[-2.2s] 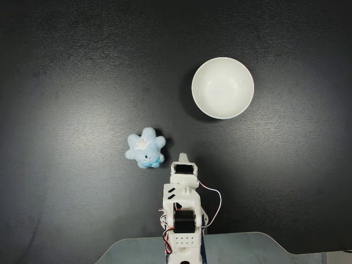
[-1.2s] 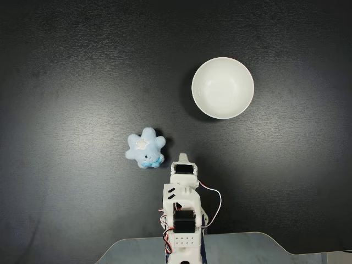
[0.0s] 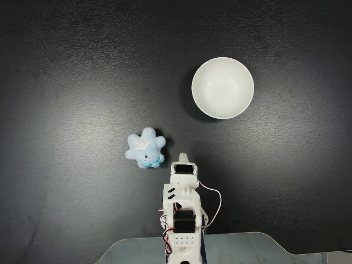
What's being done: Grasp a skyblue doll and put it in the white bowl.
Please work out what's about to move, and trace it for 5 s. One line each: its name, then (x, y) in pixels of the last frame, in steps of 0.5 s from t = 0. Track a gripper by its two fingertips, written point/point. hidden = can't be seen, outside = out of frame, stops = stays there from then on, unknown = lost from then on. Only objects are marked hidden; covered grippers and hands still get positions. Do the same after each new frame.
white robot gripper: (183, 153)/(183, 156) (183, 153)/(183, 156) (183, 150)/(183, 153) (184, 146)/(184, 149) (177, 146)/(178, 148) (162, 150)/(164, 152) (163, 157)/(166, 158) (133, 153)/(143, 159) (111, 144)/(137, 158) (104, 145)/(140, 160) (109, 148)/(145, 162)

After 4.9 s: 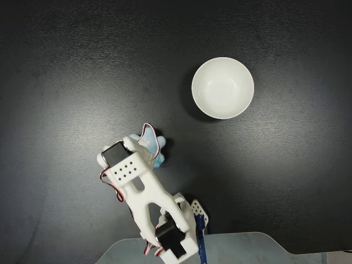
sky-blue plush doll: (146, 148) (146, 148) (146, 147) (146, 148) (151, 154) (151, 146) (180, 134) (210, 121) (216, 107) (222, 93) (223, 90)
white robot gripper: (107, 148)/(144, 163) (117, 144)/(151, 158) (126, 139)/(158, 153) (137, 144)/(161, 154) (150, 151)/(160, 155) (149, 142)/(159, 147) (182, 128)/(188, 135) (215, 113)/(216, 122) (220, 101)/(222, 110) (226, 89)/(227, 97) (232, 77)/(229, 92)

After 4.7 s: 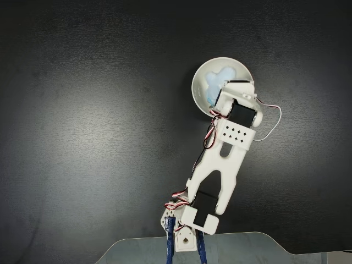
sky-blue plush doll: (225, 88) (222, 91) (219, 94) (217, 96) (218, 97) stops
white robot gripper: (229, 84)/(229, 92) (234, 72)/(230, 91) (238, 59)/(230, 90) (237, 58)/(226, 95) (215, 100)/(208, 123) (192, 142)/(190, 151) (183, 149)/(182, 152) (183, 145)/(183, 148) (184, 149)/(183, 152) stops

